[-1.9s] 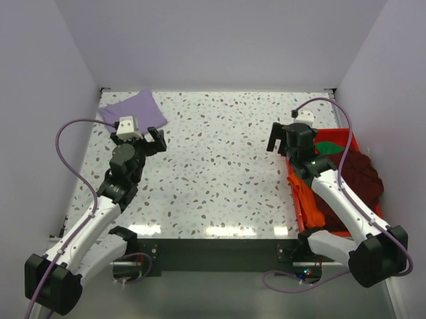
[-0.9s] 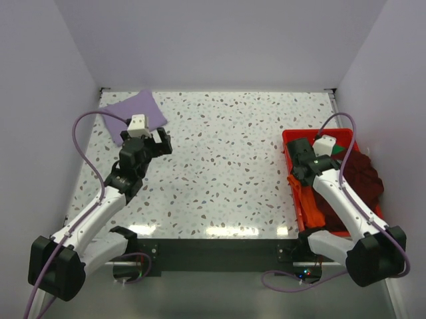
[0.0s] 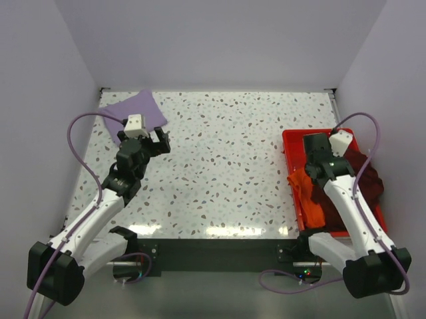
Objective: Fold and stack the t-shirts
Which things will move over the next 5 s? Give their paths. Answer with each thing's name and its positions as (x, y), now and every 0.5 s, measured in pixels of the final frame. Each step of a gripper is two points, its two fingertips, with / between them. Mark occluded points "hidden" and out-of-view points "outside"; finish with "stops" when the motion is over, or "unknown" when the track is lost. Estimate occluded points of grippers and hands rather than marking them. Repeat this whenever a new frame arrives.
maroon t-shirt: (346, 187) (303, 154) (238, 111) (204, 123) (213, 146) (213, 146) (213, 150) (214, 156) (216, 158) (215, 158) (223, 152)
robot's left gripper: (143, 136)/(166, 134) (143, 136)/(166, 134) (142, 135)/(165, 133) (143, 136)/(167, 134) (150, 139)/(173, 138) (161, 140)/(183, 140) (167, 134)/(187, 134) (173, 137)/(191, 138) (169, 138)/(186, 138) (158, 138)/(175, 136) (155, 140)/(173, 137)
robot's right gripper: (323, 169)/(323, 169) (328, 89)/(328, 89) (231, 30)/(231, 30) (243, 105)/(260, 106) (235, 138)/(252, 137) (230, 146)/(246, 144) (237, 158)/(237, 158) (237, 172)/(240, 172) (204, 126)/(217, 124) (205, 138)/(210, 137) (220, 124)/(220, 124)

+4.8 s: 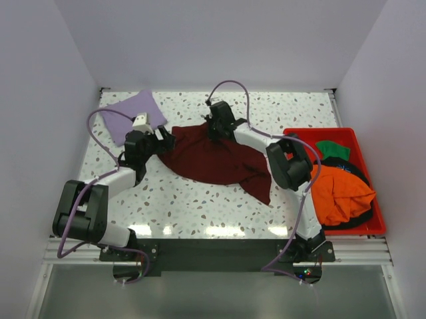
maroon t-shirt: (215, 158) (233, 146) (235, 160) (235, 160) (235, 155) (231, 135) (214, 157) stops
robot's left gripper: (157, 139)/(174, 137) (154, 140)/(171, 137) (165, 141)/(180, 139) (174, 145)/(189, 144) (193, 145)/(193, 145) (165, 114)/(166, 114) (154, 147)/(172, 142) (150, 142)/(168, 136) (137, 161)/(151, 152) (136, 164)/(147, 155) (141, 158)/(145, 156)
robot's right gripper: (209, 135)/(209, 135) (246, 115)/(246, 115) (270, 147)/(270, 147) (270, 149)/(270, 149) (261, 142)/(261, 142) (265, 99)/(265, 99) (238, 181)/(251, 177) (234, 172)/(250, 168) (227, 170)/(242, 166) stops

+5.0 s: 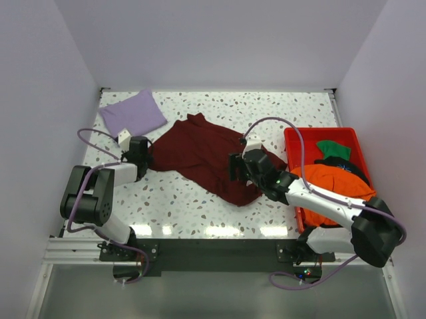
maroon t-shirt: (214, 158) (214, 158) (214, 158) (212, 152) (216, 166) stops
robot's left gripper: (141, 158)/(145, 156) (145, 151)/(145, 151) (143, 142)/(143, 142) (146, 141)/(146, 141) (141, 140)/(142, 140) (143, 139)/(143, 138) (145, 139)/(145, 139) stops
robot's right gripper: (228, 168)/(243, 165) (228, 173)/(244, 169) (227, 185)/(235, 183) (245, 147)/(245, 147) (233, 208)/(244, 204) (231, 200)/(245, 196) (236, 185)/(248, 184) (229, 184)/(239, 182) (231, 180)/(231, 180) (197, 190)/(197, 190) (199, 190)/(208, 185)

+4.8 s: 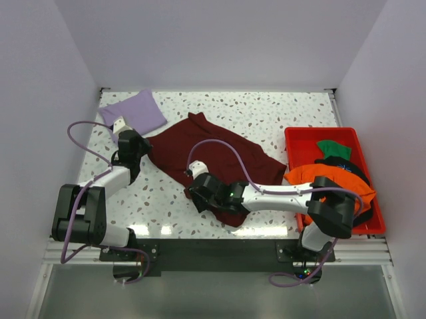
maroon t-shirt: (215, 167) (215, 167) (215, 167) (215, 167) (212, 167) (210, 167) (211, 167) (220, 148) (217, 113) (227, 125) (217, 154)
robot's left gripper: (146, 141)/(146, 141) (147, 140)/(147, 140) (147, 139)/(147, 139) (147, 139)/(147, 139) (147, 140)/(147, 140) (147, 140)/(147, 140) (146, 140)/(146, 140) (139, 122)/(139, 122) (116, 87)/(117, 86) (77, 82)/(77, 82) (114, 79)/(114, 79)
robot's right gripper: (195, 202)/(203, 196) (212, 176)/(220, 174) (207, 185)/(214, 182) (203, 187)/(211, 185) (206, 187)/(206, 187) (222, 166)/(222, 166) (238, 174)/(238, 174) (256, 116)/(256, 116) (288, 59)/(288, 59) (364, 51)/(364, 51) (288, 34)/(288, 34)

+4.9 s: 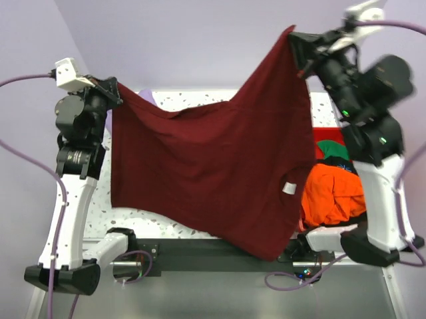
maroon t-shirt: (218, 159) (213, 117) (229, 120) (207, 150) (201, 162) (197, 169) (198, 168) (201, 163) (204, 154) stops
robot's left gripper: (113, 78)/(113, 78) (87, 90)/(88, 90) (59, 84)/(59, 84) (126, 89)/(127, 89) (121, 111)/(141, 102) (137, 138)/(157, 131) (146, 147)/(165, 140) (153, 143)/(172, 136) (158, 138)/(176, 132) (161, 129)/(181, 124) (154, 159)/(174, 153)
robot's right gripper: (293, 32)/(293, 32) (318, 42)/(318, 42) (371, 11)/(371, 11) (246, 23)/(246, 23) (240, 96)/(259, 92) (210, 131)/(228, 127) (220, 152)/(239, 152) (227, 140)/(245, 143) (230, 127)/(247, 131) (231, 127)/(249, 129) (220, 156)/(238, 155)

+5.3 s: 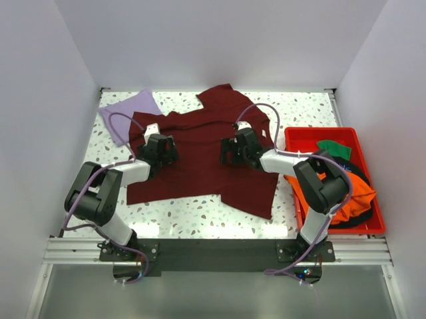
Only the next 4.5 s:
maroon t-shirt: (204, 154) (203, 148) (203, 146) (203, 146) (203, 146) (203, 146) (203, 143) (202, 139) stops
robot's left gripper: (154, 159)/(174, 154) (154, 148)/(173, 141) (156, 140)/(175, 134) (146, 137)/(165, 131) (149, 137)/(168, 131) stops
robot's right gripper: (221, 158)/(239, 157) (219, 148)/(237, 146) (222, 144)/(241, 140) (229, 170)/(249, 163) (235, 193)/(250, 188) (233, 199)/(245, 194) (235, 190)/(236, 190) (244, 151)/(251, 149) (252, 153)/(266, 152) (258, 158)/(268, 158)

